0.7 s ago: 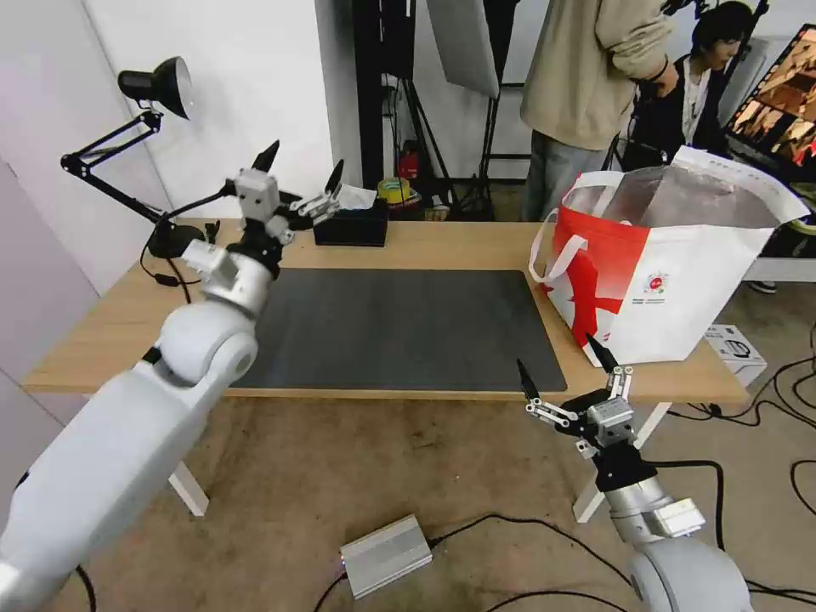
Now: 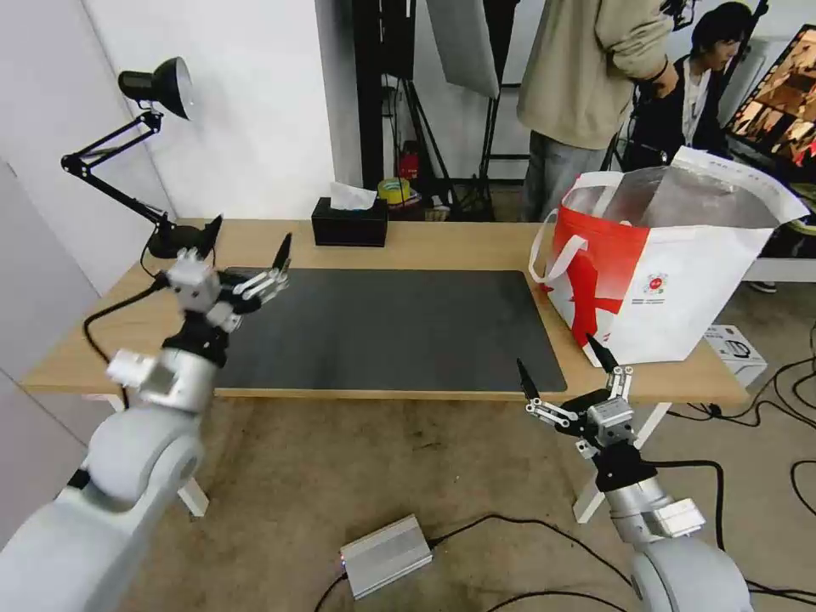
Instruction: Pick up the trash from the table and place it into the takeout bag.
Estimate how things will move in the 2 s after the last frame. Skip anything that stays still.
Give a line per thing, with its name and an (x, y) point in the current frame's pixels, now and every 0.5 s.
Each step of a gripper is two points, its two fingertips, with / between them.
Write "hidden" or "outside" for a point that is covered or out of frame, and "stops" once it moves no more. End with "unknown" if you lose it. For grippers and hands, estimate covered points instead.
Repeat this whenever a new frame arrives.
robot's left gripper: (217, 221)/(289, 239) (195, 276)/(271, 287) (192, 318)/(272, 327) (198, 362)/(277, 370) (203, 383)/(279, 390)

